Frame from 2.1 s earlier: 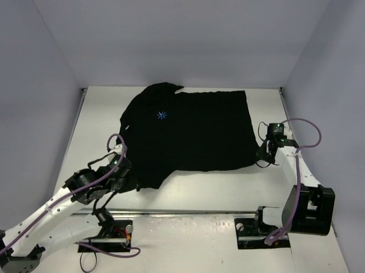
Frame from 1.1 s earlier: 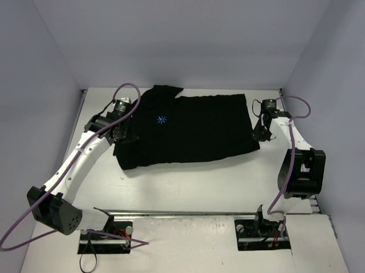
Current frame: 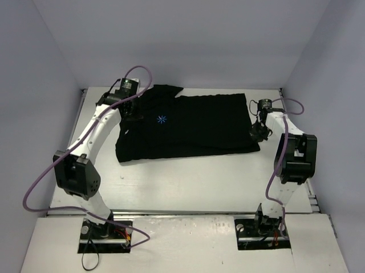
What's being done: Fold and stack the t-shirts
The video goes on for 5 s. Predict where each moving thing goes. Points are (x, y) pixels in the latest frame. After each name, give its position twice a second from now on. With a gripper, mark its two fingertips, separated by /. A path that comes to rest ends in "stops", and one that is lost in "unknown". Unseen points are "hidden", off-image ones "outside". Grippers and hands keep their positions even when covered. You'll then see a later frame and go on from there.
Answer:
black t-shirt with blue star print: (184, 126) (184, 126) (184, 125) (184, 125) (184, 125) (184, 125) (184, 125) (181, 141) (180, 145) stops
robot's left gripper: (136, 119)/(137, 119) (139, 116)/(140, 116) (139, 111)/(142, 111) (132, 108)/(144, 108) (111, 150)/(125, 148) (114, 152)/(127, 148) (124, 156)/(126, 155) (110, 172)/(112, 171) (94, 162)/(109, 154) (116, 172)/(125, 168) (114, 177)/(122, 172)
robot's right gripper: (255, 141)/(256, 142) (255, 141)/(256, 141) (253, 133)/(257, 134) (259, 120)/(266, 124) (260, 140)/(268, 146) (255, 144)/(263, 149) (256, 146)/(260, 149) (260, 165)/(262, 166) (258, 144)/(267, 148) (172, 143)/(179, 139) (141, 160)/(149, 151)

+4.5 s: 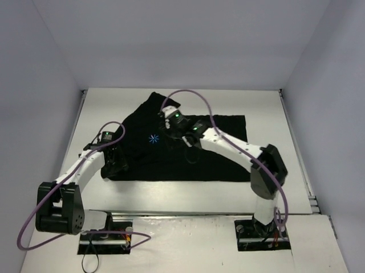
black t-shirt with blue star print: (179, 147) (179, 146) (179, 146) (179, 145) (179, 145) (179, 145) (179, 145) (180, 146) (181, 147) (180, 148) (180, 154)
robot's left gripper: (116, 172)/(124, 168) (114, 177)/(122, 172) (115, 177)/(122, 171) (115, 177)/(122, 171) (115, 176)/(122, 171) (115, 175)/(123, 169) (116, 158)/(125, 154) (115, 175)/(123, 171) (108, 168)/(119, 160) (124, 153)/(136, 149) (121, 162)/(132, 158)
robot's right gripper: (168, 144)/(176, 140) (139, 161)/(148, 152) (136, 159)/(149, 147) (139, 159)/(152, 147) (161, 135)/(176, 127) (169, 130)/(185, 123) (217, 156)/(232, 159) (234, 159)/(248, 166) (245, 145)/(259, 154) (232, 144)/(246, 148) (233, 146)/(247, 152)

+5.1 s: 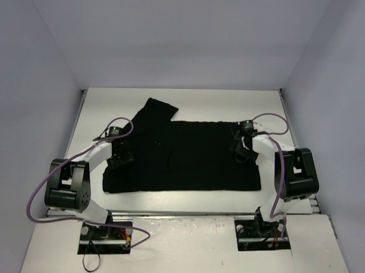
robot's left gripper: (119, 167)/(130, 163) (115, 124)/(127, 119) (131, 116)/(142, 115) (135, 118)/(144, 117) (137, 118)/(147, 117) (137, 116)/(148, 115) (139, 114)/(150, 113) (140, 114)/(150, 113) (140, 113)/(151, 112) (143, 107)/(154, 106) (147, 103)/(157, 103)
robot's right gripper: (235, 151)/(249, 157) (238, 126)/(253, 133) (235, 124)/(247, 127) (239, 125)/(252, 127) (239, 124)/(252, 127) (240, 124)/(251, 126) (241, 122)/(254, 126) (241, 124)/(253, 127) (242, 127)/(250, 128) (244, 128)/(245, 128) (238, 128)/(239, 128)

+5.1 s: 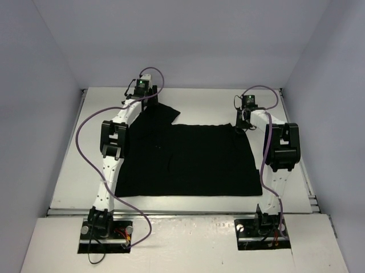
black t-shirt with blue star print: (180, 159) (180, 159) (180, 159) (179, 157) (180, 158) (181, 162) (182, 168) stops
robot's left gripper: (147, 103)/(157, 102) (154, 104)/(155, 104) (149, 97)/(150, 97) (134, 90)/(135, 90) (131, 102)/(132, 102) (129, 122)/(131, 122) (125, 138)/(126, 137) (123, 146)/(125, 146) (124, 151)/(125, 151) stops
robot's right gripper: (238, 128)/(239, 128) (238, 128)/(239, 128) (238, 128)/(240, 128) (244, 122)/(245, 122) (248, 128)/(250, 129) (255, 136)/(257, 137) (260, 143)/(261, 143) (258, 152)/(260, 153) (255, 156)/(262, 159) (253, 148)/(262, 152) (251, 152)/(260, 155)

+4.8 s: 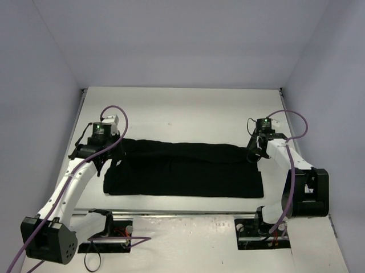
black t-shirt with blue star print: (182, 169) (182, 169) (182, 169) (182, 169) (182, 169) (184, 167) (184, 167) (184, 167) (183, 163) (182, 154) (182, 153)
robot's left gripper: (123, 152)/(124, 151) (122, 152)/(124, 152) (122, 154)/(124, 153) (122, 154)/(124, 153) (122, 154)/(124, 153) (121, 159)/(123, 159) (118, 161)/(127, 159) (115, 151)/(128, 149) (127, 150)/(135, 148) (119, 138)/(130, 134) (125, 143)/(138, 140)
robot's right gripper: (252, 150)/(261, 154) (251, 148)/(259, 151) (252, 147)/(259, 149) (251, 148)/(256, 150) (253, 151)/(255, 151) (254, 140)/(256, 140) (255, 135)/(262, 138) (239, 136)/(248, 138) (236, 145)/(244, 148) (238, 131)/(245, 133) (256, 132)/(263, 134)

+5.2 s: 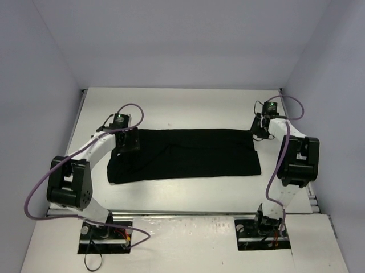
robot's left gripper: (125, 151)/(138, 149) (126, 153)/(138, 151) (125, 153)/(137, 151) (124, 151)/(136, 149) (123, 148)/(135, 145) (144, 137)/(152, 137) (149, 144)/(156, 144) (152, 145)/(153, 145) (149, 143)/(155, 143) (145, 144)/(153, 144) (149, 145)/(152, 146)
robot's right gripper: (252, 133)/(258, 136) (251, 130)/(257, 132) (254, 127)/(260, 129) (244, 142)/(250, 144) (252, 142)/(258, 144) (248, 131)/(256, 133) (244, 139)/(251, 142) (245, 138)/(252, 140) (245, 138)/(252, 141) (244, 141)/(252, 143) (244, 142)/(252, 144)

